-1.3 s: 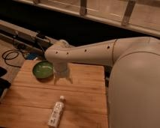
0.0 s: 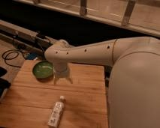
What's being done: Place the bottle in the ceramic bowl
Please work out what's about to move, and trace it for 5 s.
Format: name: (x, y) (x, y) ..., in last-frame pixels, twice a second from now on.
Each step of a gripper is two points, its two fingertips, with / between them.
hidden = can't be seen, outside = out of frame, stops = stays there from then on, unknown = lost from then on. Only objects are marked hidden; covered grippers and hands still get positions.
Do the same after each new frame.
white-labelled plastic bottle: (56, 113) (56, 113) (56, 113) (56, 113) (56, 113) (56, 113) (56, 113) (56, 113) (56, 113) (56, 113) (56, 109)
robot's right gripper: (56, 85)/(72, 83) (56, 85)/(72, 83) (57, 85)/(72, 84) (59, 87)/(74, 86) (58, 89)/(74, 87) (57, 93)/(72, 90) (56, 100)/(70, 98) (55, 101)/(70, 98) (54, 104)/(69, 101) (55, 106)/(64, 104) (59, 102)/(60, 102)

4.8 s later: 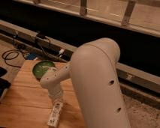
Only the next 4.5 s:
white-labelled plastic bottle: (56, 113) (57, 103) (58, 89) (55, 82) (57, 78) (57, 64) (51, 62) (47, 60) (47, 60) (47, 62)
robot's right gripper: (58, 104)/(61, 104) (60, 96)/(61, 96) (60, 79)/(61, 79) (58, 74)/(59, 74) (59, 71)/(60, 71) (58, 58)/(59, 58) (51, 54)/(51, 54) (46, 54)/(48, 53) (42, 55)/(53, 52) (41, 56)/(55, 51)

